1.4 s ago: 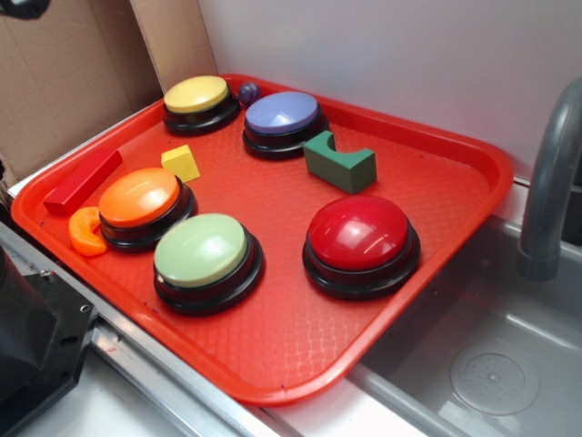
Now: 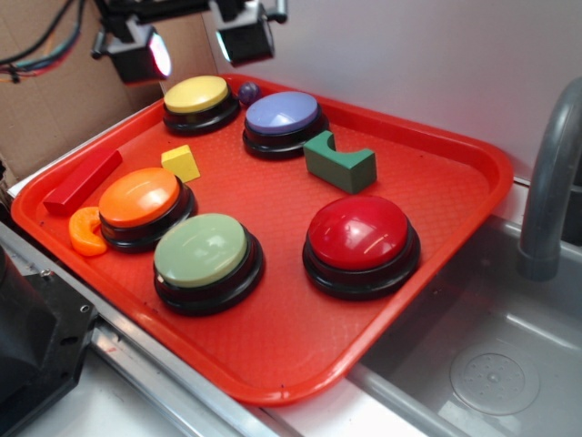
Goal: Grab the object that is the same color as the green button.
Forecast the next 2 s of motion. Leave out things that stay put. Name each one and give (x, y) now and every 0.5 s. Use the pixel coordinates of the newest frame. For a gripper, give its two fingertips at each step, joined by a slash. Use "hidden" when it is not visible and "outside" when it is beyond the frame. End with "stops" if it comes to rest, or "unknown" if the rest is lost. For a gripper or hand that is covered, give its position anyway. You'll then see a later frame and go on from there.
robot's right gripper: (172, 87)/(254, 69) (245, 125)/(318, 108) (291, 166)/(358, 151) (303, 189)/(366, 174) (303, 187)/(339, 179)

